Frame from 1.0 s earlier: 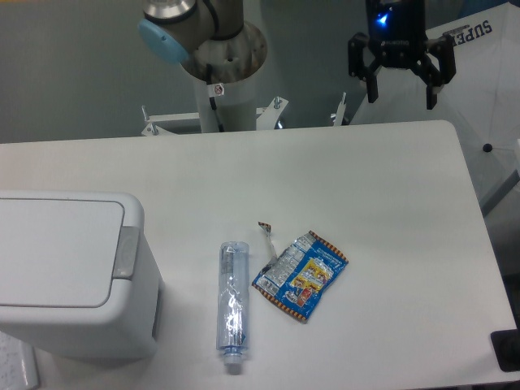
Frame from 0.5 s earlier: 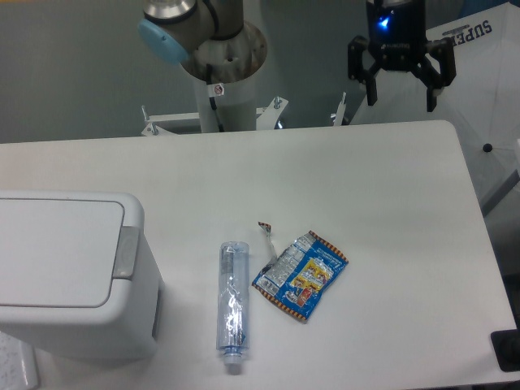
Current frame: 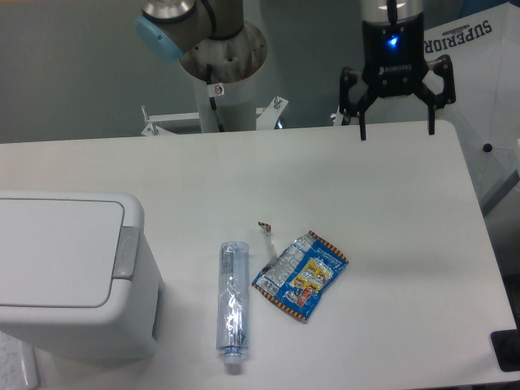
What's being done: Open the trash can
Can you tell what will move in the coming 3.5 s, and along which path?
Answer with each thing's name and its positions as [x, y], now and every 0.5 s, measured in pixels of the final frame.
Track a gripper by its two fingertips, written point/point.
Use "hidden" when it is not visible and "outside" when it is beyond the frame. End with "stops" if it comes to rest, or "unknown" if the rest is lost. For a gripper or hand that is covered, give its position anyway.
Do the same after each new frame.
white trash can lid: [57, 253] [57, 253] [57, 253] [57, 253] [57, 253] [57, 253] [38, 226] [4, 179]
gripper: [431, 132]/[368, 139] [395, 169]/[331, 181] [347, 202]/[288, 215] [279, 231]/[216, 241] [222, 248]/[156, 253] [198, 255]/[132, 258] [200, 261]/[135, 264] [200, 259]/[134, 262]

